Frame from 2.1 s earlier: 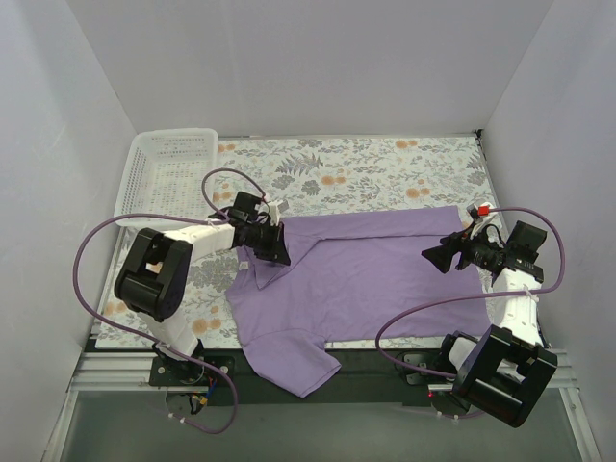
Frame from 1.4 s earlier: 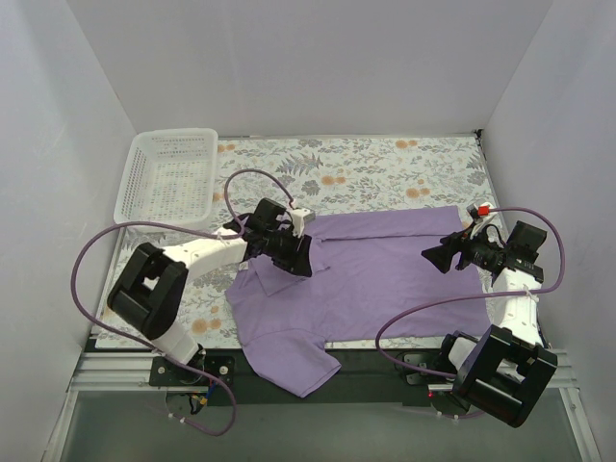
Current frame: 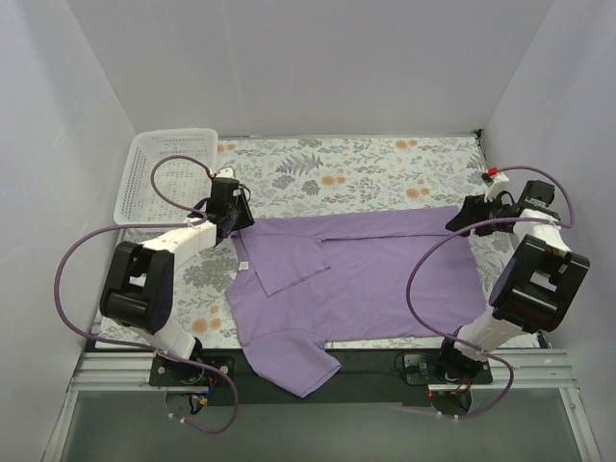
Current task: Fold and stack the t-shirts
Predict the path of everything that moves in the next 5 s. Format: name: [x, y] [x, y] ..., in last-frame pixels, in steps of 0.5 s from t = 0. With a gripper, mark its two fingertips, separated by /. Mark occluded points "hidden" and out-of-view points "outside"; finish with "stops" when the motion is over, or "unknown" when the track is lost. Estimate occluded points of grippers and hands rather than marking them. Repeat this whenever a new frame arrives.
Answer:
purple t-shirt: [353, 287] [353, 287] [346, 280] [346, 270] [347, 255] [347, 232] stops
robot's left gripper: [244, 219]/[251, 217] [249, 225]/[252, 223] [249, 214]/[252, 213] [249, 211]/[251, 210] [251, 197]/[254, 196] [257, 178]/[260, 177] [237, 152]/[255, 148] [230, 240]/[254, 234] [259, 311]/[279, 300] [270, 332]/[292, 318] [274, 333]/[291, 324]
robot's right gripper: [447, 225]/[463, 222] [455, 223]/[466, 223] [452, 220]/[460, 219] [436, 220]/[436, 220] [437, 194]/[437, 194] [438, 172]/[438, 172] [425, 189]/[439, 183] [417, 243]/[433, 224] [407, 269]/[423, 247] stops

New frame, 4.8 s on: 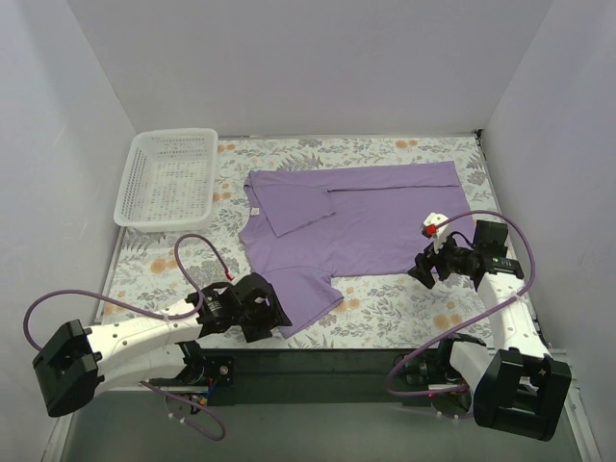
robot's left gripper: [271, 333]/[290, 323] [284, 331]/[297, 324] [282, 335]/[294, 329] [286, 334]/[295, 329] [288, 332]/[291, 331] [287, 324]/[289, 323] [288, 322]/[290, 322] [292, 318]/[294, 317] [294, 316]/[296, 315] [291, 312]/[293, 311] [291, 303]/[293, 302]
robot's right gripper: [408, 271]/[424, 251] [409, 271]/[425, 251] [410, 270]/[426, 251] [409, 270]/[425, 251] [410, 270]/[426, 250] [448, 261]/[467, 253] [477, 263]/[496, 262] [477, 266]/[486, 266] [479, 264]/[479, 264] [473, 255]/[473, 255] [472, 249]/[472, 249]

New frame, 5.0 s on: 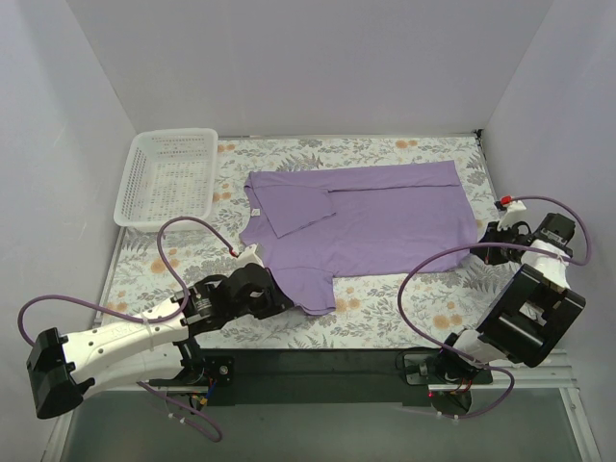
purple t-shirt: [348, 227] [348, 226] [348, 226] [348, 226] [349, 225] [350, 223] [352, 221] [353, 218] [354, 210] [355, 206] [355, 205]
robot's left gripper: [291, 303]/[293, 302] [290, 298]/[292, 297] [288, 295]/[290, 294] [287, 293]/[289, 292] [286, 290]/[288, 290] [283, 275]/[285, 274] [283, 245]/[285, 244] [276, 225]/[278, 224] [272, 206]/[274, 205] [263, 191]/[265, 190] [267, 184]/[269, 183]
robot's right gripper: [472, 249]/[472, 249] [470, 247]/[470, 247] [469, 246]/[469, 246] [469, 246]/[469, 246] [468, 244]/[468, 244] [467, 241]/[467, 241] [470, 232]/[470, 232] [470, 228]/[470, 228] [474, 220]/[474, 220] [471, 213]/[471, 213] [470, 208]/[470, 208]

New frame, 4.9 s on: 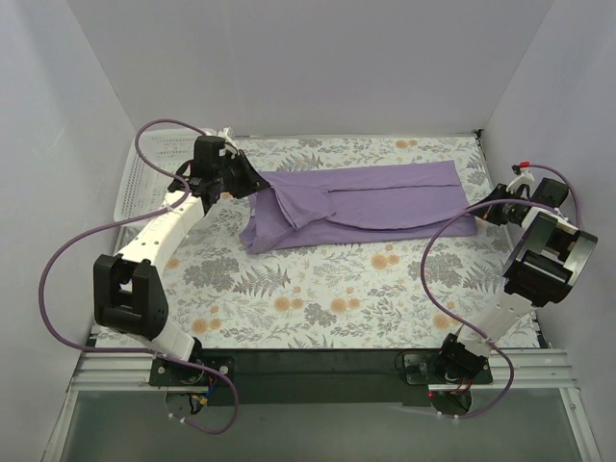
robot's left gripper: [266, 185]/[268, 184] [269, 180]/[271, 179] [269, 179]/[271, 178] [269, 176]/[271, 175] [271, 173]/[273, 173] [273, 162]/[275, 161] [275, 163]/[277, 163] [272, 163]/[282, 160] [255, 151]/[272, 142] [230, 219]/[252, 213] [240, 242]/[257, 237]
robot's right gripper: [469, 209]/[469, 209] [473, 206]/[473, 206] [470, 207]/[470, 207] [468, 204]/[468, 204] [462, 199]/[472, 204] [456, 200]/[468, 205] [451, 207]/[462, 210] [450, 209]/[461, 212] [439, 217]/[451, 217] [432, 210]/[442, 207] [445, 213]/[455, 211]

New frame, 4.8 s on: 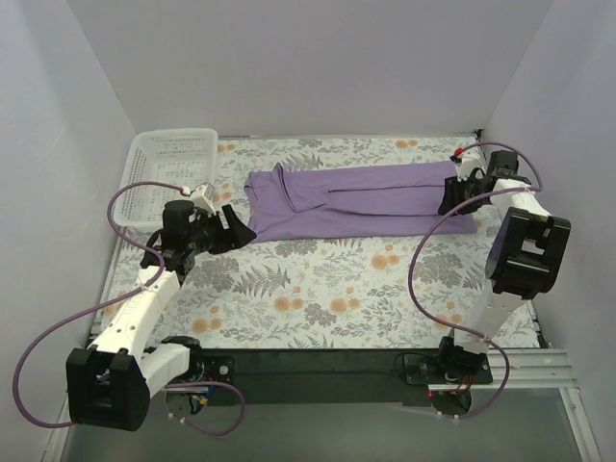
robot's right gripper: [439, 211]/[448, 209] [455, 209]/[465, 208] [459, 211]/[465, 211] [455, 218]/[459, 218] [451, 208]/[454, 208] [447, 190]/[451, 190] [355, 201]/[359, 195] [300, 202]/[304, 191] [295, 211]/[300, 200] [296, 213]/[300, 203] [301, 206]/[302, 204]

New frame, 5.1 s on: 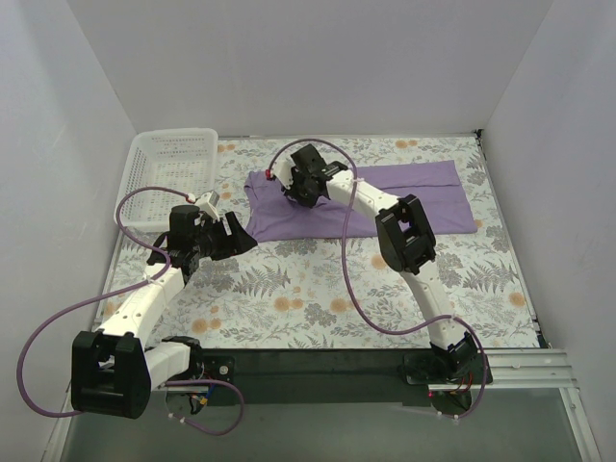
robot's left gripper: [239, 247]/[256, 242] [239, 247]/[256, 242] [238, 247]/[256, 242] [229, 247]/[255, 240] [230, 244]/[255, 238] [231, 245]/[255, 239] [232, 245]/[256, 239] [233, 245]/[256, 240] [233, 245]/[256, 240] [238, 248]/[259, 241] [244, 261]/[261, 249]
robot's right gripper: [303, 203]/[303, 202] [316, 178]/[319, 174] [329, 192]/[342, 174] [373, 258]/[378, 231] [385, 273]/[393, 246] [388, 271]/[397, 244] [390, 271]/[399, 245] [391, 272]/[400, 246] [391, 272]/[400, 246] [391, 275]/[399, 250] [385, 270]/[391, 244]

